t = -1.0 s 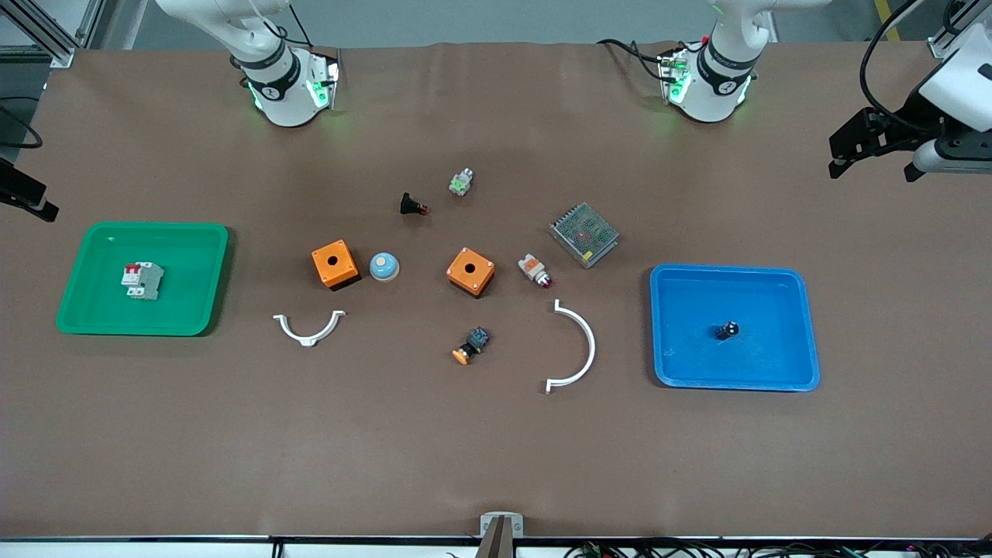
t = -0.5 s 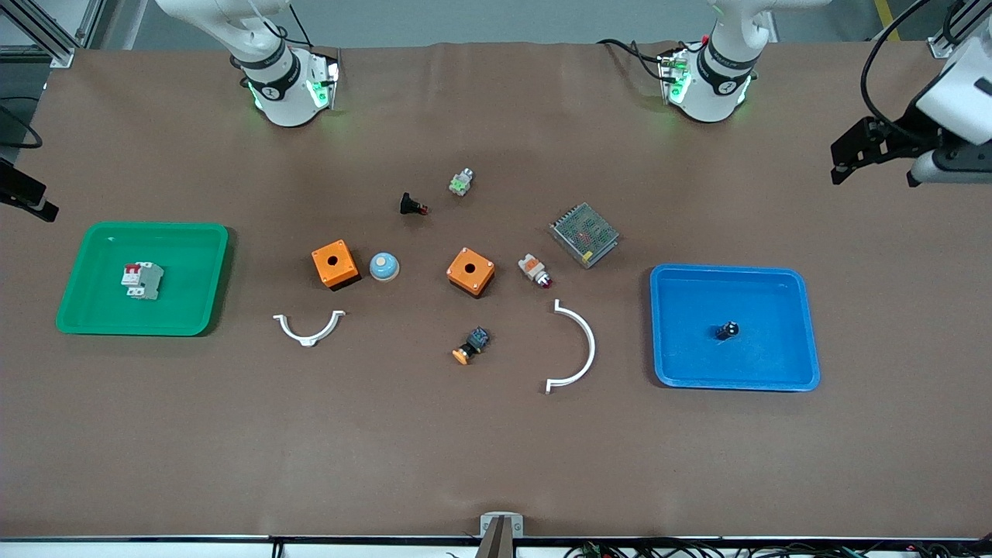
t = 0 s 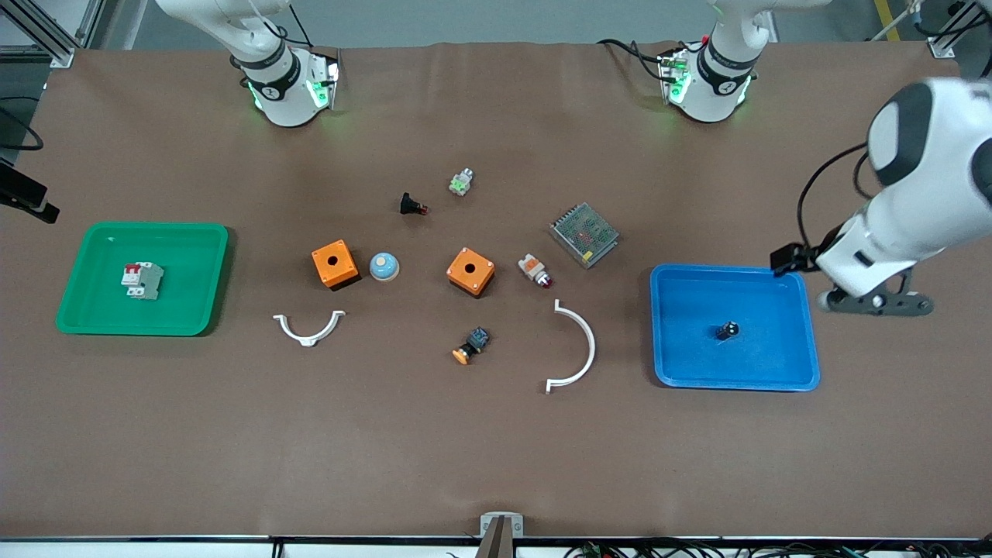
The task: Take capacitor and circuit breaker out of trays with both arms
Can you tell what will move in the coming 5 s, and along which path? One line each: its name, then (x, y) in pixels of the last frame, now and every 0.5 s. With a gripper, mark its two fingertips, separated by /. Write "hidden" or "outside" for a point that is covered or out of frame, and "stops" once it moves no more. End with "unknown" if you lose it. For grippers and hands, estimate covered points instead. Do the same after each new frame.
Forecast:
small black capacitor: (727, 330) (727, 330) (727, 330) (727, 330) (727, 330) (722, 330) (695, 326) (668, 323) (621, 323) hidden hidden
white and red circuit breaker: (141, 281) (141, 281) (141, 281) (141, 281) (141, 281) (140, 280) (136, 279) (132, 277) (133, 273) (230, 279) (347, 288)
robot's left gripper: (778, 272)/(834, 275) (746, 315)/(791, 317) (725, 326)/(756, 328) (721, 328)/(749, 330) (716, 328)/(744, 330) (716, 327)/(741, 329) (721, 328)/(736, 329) (718, 333)/(734, 335) (618, 327)/(635, 328) (556, 337)/(571, 337) (554, 343)/(578, 341)
robot's right gripper: outside/(54, 218) outside/(61, 223) (25, 251)/(79, 255) (30, 274)/(77, 275) (77, 276)/(119, 277) (107, 273)/(146, 275) (123, 272)/(146, 273) (128, 273)/(144, 274) (109, 266)/(128, 264) (232, 259)/(253, 260) (348, 272)/(366, 275)

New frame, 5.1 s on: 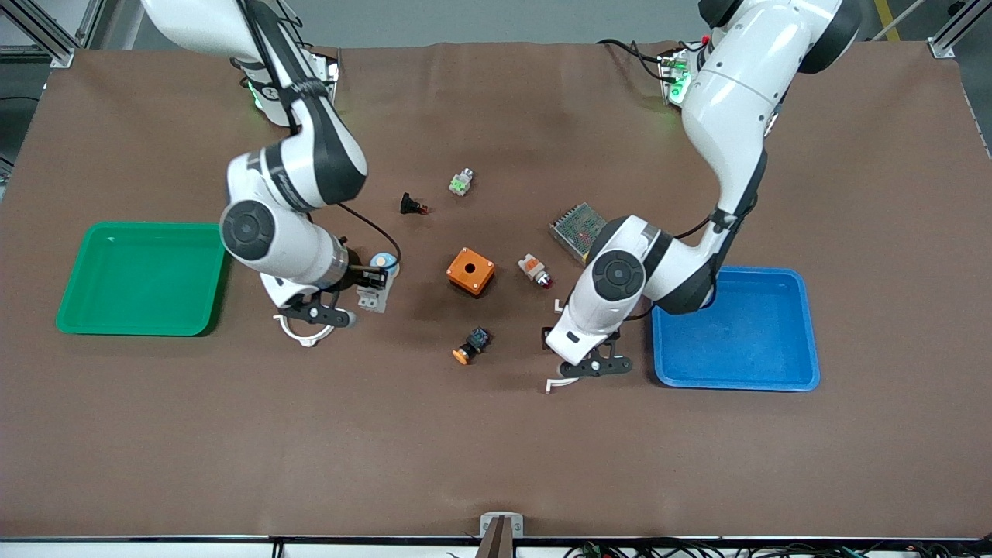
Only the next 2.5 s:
white and red circuit breaker: (375, 290) (390, 305) (399, 304) stops
robot's left gripper: (554, 348)/(586, 345) (657, 346)/(711, 336) (797, 276)/(866, 271) (832, 219)/(901, 217) (827, 200)/(896, 198) (805, 192)/(872, 193)
robot's right gripper: (362, 280)/(380, 283) (381, 296)/(398, 299) (388, 295)/(406, 298) (357, 265)/(400, 272) (254, 206)/(304, 212) (89, 225)/(142, 230)

